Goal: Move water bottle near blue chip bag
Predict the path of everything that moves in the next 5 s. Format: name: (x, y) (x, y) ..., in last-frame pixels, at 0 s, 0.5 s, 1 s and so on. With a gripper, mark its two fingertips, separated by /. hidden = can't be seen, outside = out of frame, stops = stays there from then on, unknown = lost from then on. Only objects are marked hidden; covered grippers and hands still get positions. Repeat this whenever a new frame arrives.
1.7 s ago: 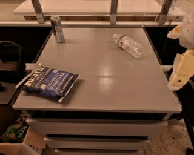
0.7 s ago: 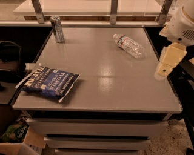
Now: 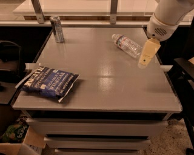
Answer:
clear plastic water bottle: (128, 46) (129, 46) (129, 46) (129, 46) (126, 47) (123, 49) (119, 51) (118, 50) (119, 49) (118, 45) (119, 41)
robot gripper with yellow fingers: (142, 67)/(148, 34) (140, 66)/(147, 34) (132, 62)/(140, 32) (122, 58)/(131, 31) (117, 58)/(126, 33) (113, 60)/(122, 36) (110, 62)/(119, 40) (111, 62)/(119, 41) (113, 58)/(119, 44) (116, 53)/(119, 43) (117, 49)/(120, 38)

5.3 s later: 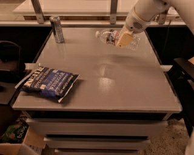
clear plastic water bottle: (119, 39) (109, 43) (96, 48) (87, 53) (83, 55) (79, 58) (77, 59) (76, 60) (76, 60) (77, 59) (78, 62)
robot gripper with yellow fingers: (119, 47)/(121, 35) (112, 52)/(113, 37) (101, 57)/(100, 41) (93, 61)/(90, 45) (89, 63)/(86, 48) (84, 66)/(82, 51) (82, 67)/(80, 53) (81, 68)/(79, 54) (81, 68)/(79, 54) (81, 67)/(79, 53) (84, 72)/(76, 46)

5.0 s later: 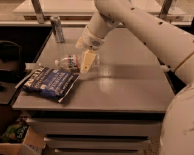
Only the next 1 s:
robot gripper with yellow fingers: (84, 72)/(76, 46) (86, 74)/(76, 42) (86, 74)/(75, 41)

